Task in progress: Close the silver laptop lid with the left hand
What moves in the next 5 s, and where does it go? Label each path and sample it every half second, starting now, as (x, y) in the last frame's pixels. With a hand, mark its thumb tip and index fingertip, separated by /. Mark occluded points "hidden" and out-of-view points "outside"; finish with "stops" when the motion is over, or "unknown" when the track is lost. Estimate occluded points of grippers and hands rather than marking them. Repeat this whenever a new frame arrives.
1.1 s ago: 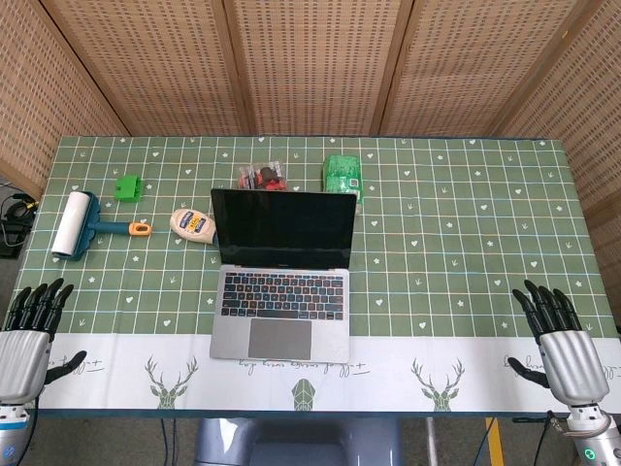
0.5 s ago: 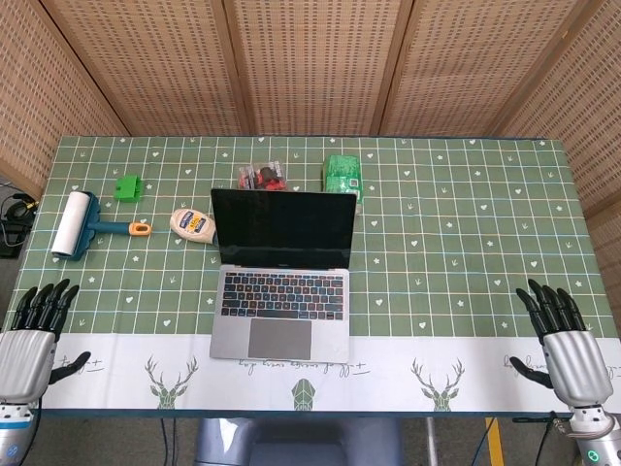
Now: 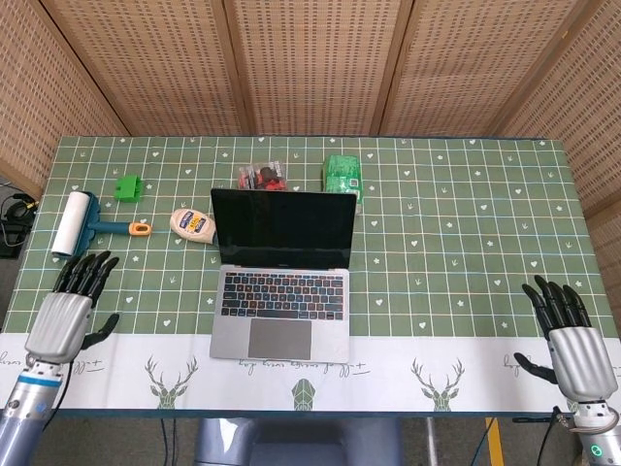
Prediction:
silver laptop: (281, 275) (281, 275) (281, 275) (281, 275) (281, 276) (282, 282) (284, 293) (284, 307) (284, 315) stops
left robot hand: (116, 315)/(118, 258) (174, 243)/(195, 202) (228, 210)/(259, 173) (260, 205)/(287, 177) (265, 209)/(284, 190) (269, 215)/(285, 202) (274, 230)/(289, 223) (275, 263)/(290, 260) (269, 302)/(284, 301) (262, 330)/(277, 326) (260, 340)/(275, 336)
right robot hand: (515, 354)/(522, 285) (527, 347)/(539, 277) (537, 341)/(555, 271) (541, 339)/(562, 269) (543, 339)/(563, 269) (541, 339)/(561, 269) (541, 339)/(561, 270) (542, 340)/(562, 270) (538, 342)/(557, 272) (536, 344)/(554, 274) (535, 345)/(552, 274)

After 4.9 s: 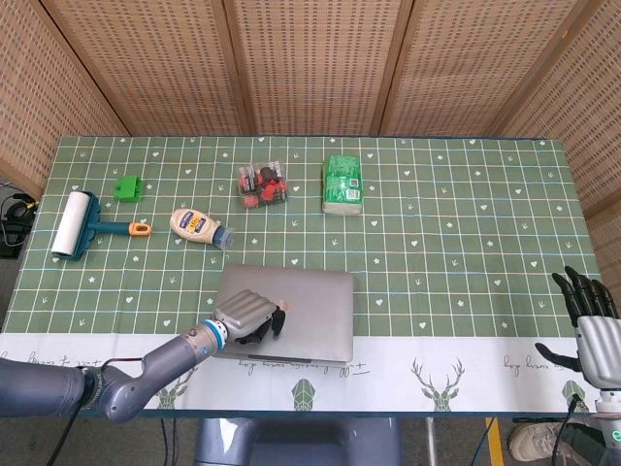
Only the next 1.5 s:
left robot hand: (260, 339)/(276, 335) (258, 345)/(274, 341) (254, 345)/(273, 336) (255, 331)/(283, 295)

